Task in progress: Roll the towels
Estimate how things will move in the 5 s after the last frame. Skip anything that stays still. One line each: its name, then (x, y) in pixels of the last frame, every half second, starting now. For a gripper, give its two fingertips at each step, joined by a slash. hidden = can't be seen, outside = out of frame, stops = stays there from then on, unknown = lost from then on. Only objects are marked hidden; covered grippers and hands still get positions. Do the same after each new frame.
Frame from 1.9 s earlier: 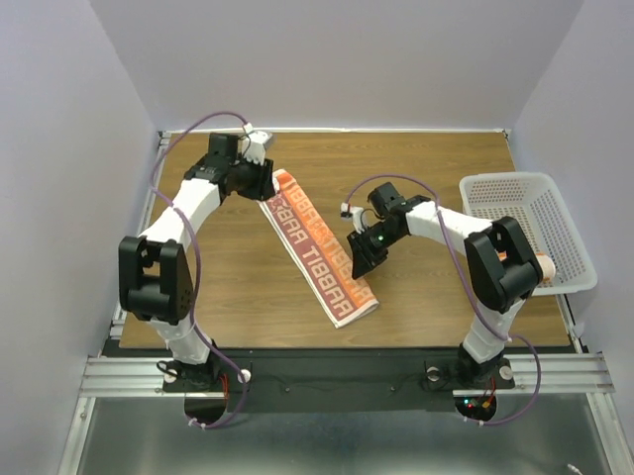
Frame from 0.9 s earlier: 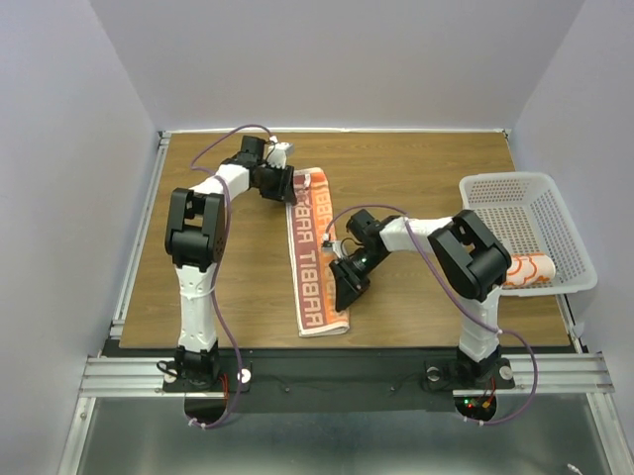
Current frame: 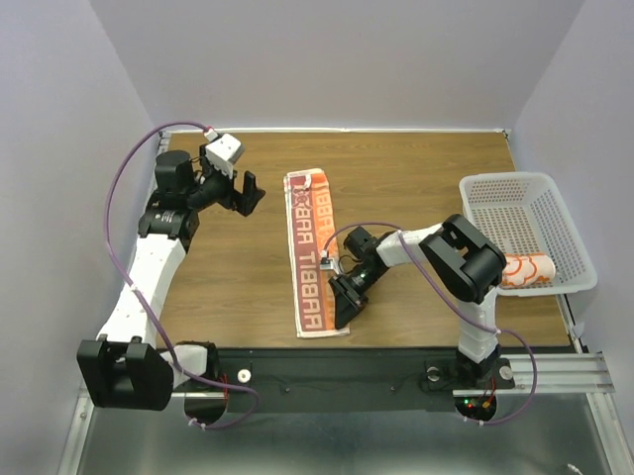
orange and blue lettered towel: (316, 253) (315, 251) (314, 250) (314, 250) (314, 251) (316, 254) (315, 247) (315, 241) (314, 238) (314, 236) (314, 233)
robot's left gripper: (238, 172)/(264, 191) (272, 260)/(274, 284) (316, 331)/(310, 347) (321, 325)/(319, 335) (320, 331)/(320, 332) (323, 337)/(323, 337) (321, 285)/(321, 285) (315, 263)/(315, 263) (314, 252)/(314, 252) (314, 248)/(314, 248) (314, 246)/(314, 246)
robot's right gripper: (336, 328)/(338, 328) (319, 296)/(323, 292) (351, 236)/(363, 236) (355, 235)/(368, 235) (356, 235)/(368, 235) (360, 232)/(372, 232) stops

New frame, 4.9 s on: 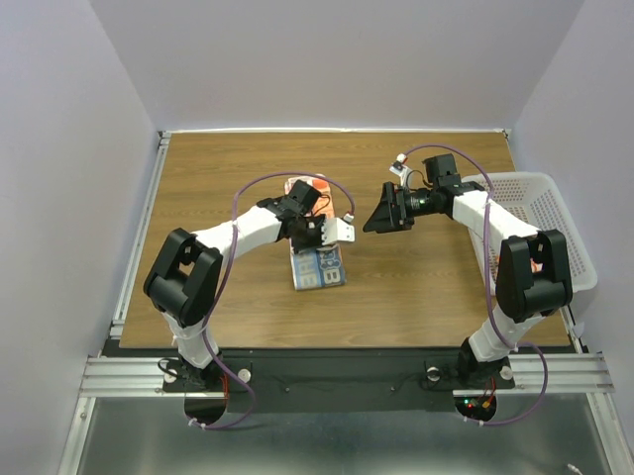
orange and blue lettered towel: (314, 234) (314, 233) (314, 233) (314, 233) (314, 233) (314, 233) (314, 253) (314, 244) stops
robot's left gripper: (314, 246)/(314, 246) (312, 225)/(314, 242) (280, 206)/(292, 235) (302, 271)/(303, 300) (313, 268)/(312, 293) (316, 274)/(316, 284) (317, 304)/(317, 306) (316, 293)/(315, 295) (316, 290)/(316, 291) (316, 290)/(316, 291) (316, 284)/(316, 286)
robot's right gripper: (363, 228)/(375, 230) (363, 229)/(375, 231) (335, 232)/(342, 230) (320, 262)/(326, 262) (320, 263)/(326, 264) (320, 263)/(327, 264) (345, 221)/(357, 224) (382, 226)/(397, 209) (351, 288)/(357, 257) (323, 299)/(326, 268) (323, 294)/(323, 293)

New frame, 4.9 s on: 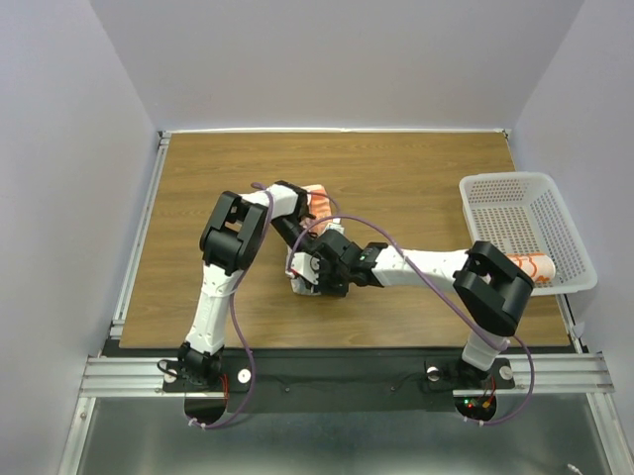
robot's left gripper: (316, 286)/(317, 288) (283, 226)/(286, 237) (240, 227)/(250, 252) (291, 274)/(283, 306) (311, 279)/(305, 302) (310, 289)/(309, 292) (311, 295)/(311, 298) (312, 288)/(312, 291) (312, 287)/(312, 288) (311, 285)/(312, 285) (307, 274)/(309, 276)
robot's right gripper: (323, 293)/(323, 290) (324, 303)/(324, 303) (318, 294)/(318, 294) (316, 292)/(316, 292) (316, 292)/(316, 292) (316, 283)/(320, 285) (373, 188)/(383, 188) (364, 248)/(377, 224) (336, 290)/(341, 261) (318, 292)/(319, 267) (315, 289)/(316, 286)

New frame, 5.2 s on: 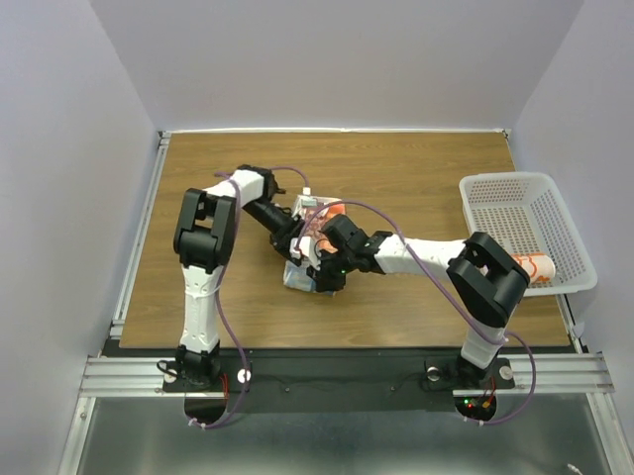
robot's left gripper: (299, 258)/(301, 264) (216, 190)/(232, 206) (212, 185)/(231, 215) (296, 273)/(289, 303) (311, 279)/(303, 302) (309, 287)/(308, 294) (307, 280)/(306, 287) (312, 275)/(312, 280) (313, 276)/(313, 279) (312, 278)/(313, 281) (306, 270)/(306, 277)
robot's right gripper: (316, 292)/(316, 288) (318, 297)/(318, 296) (316, 293)/(316, 293) (315, 291)/(316, 292) (315, 291)/(316, 292) (317, 284)/(320, 286) (342, 230)/(354, 232) (378, 241)/(394, 221) (332, 285)/(337, 252) (316, 288)/(316, 263) (314, 282)/(315, 276)

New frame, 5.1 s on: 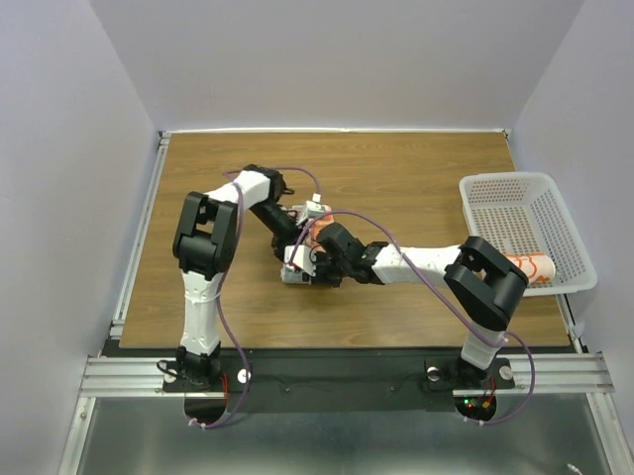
orange and blue lettered towel: (309, 245) (323, 262) (323, 266) (323, 268) (323, 264) (324, 260) (324, 256) (323, 270) (320, 280) (318, 282) (314, 286)
robot's left gripper: (300, 261)/(300, 270) (252, 232)/(257, 251) (286, 267)/(284, 300) (318, 281)/(312, 313) (318, 283)/(317, 297) (321, 285)/(320, 292) (323, 275)/(323, 283) (324, 295)/(324, 297) (321, 302)/(323, 301) (320, 302)/(322, 301) (289, 248)/(292, 257)
robot's right gripper: (314, 283)/(315, 277) (328, 297)/(328, 292) (327, 297)/(328, 295) (327, 297)/(329, 296) (327, 294)/(329, 295) (333, 238)/(343, 241) (372, 198)/(389, 189) (351, 282)/(359, 253) (327, 305)/(329, 271) (337, 306)/(337, 298) (333, 317)/(333, 311)

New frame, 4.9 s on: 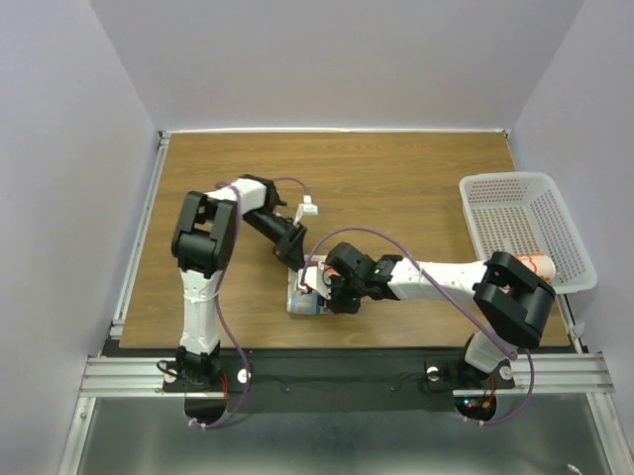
robot's left gripper: (304, 270)/(307, 274) (234, 214)/(247, 232) (262, 270)/(262, 305) (302, 282)/(292, 314) (306, 288)/(302, 301) (313, 297)/(310, 307) (313, 291)/(312, 297) (313, 289)/(313, 292) (312, 288)/(311, 290) (291, 251)/(292, 260) (253, 233)/(257, 259)
robot's right gripper: (333, 312)/(333, 307) (328, 316)/(329, 311) (324, 312)/(325, 310) (324, 309)/(325, 308) (323, 306)/(325, 306) (338, 235)/(347, 234) (370, 221)/(384, 202) (328, 292)/(334, 261) (319, 307)/(319, 281) (316, 289)/(316, 286) (315, 285)/(316, 282)

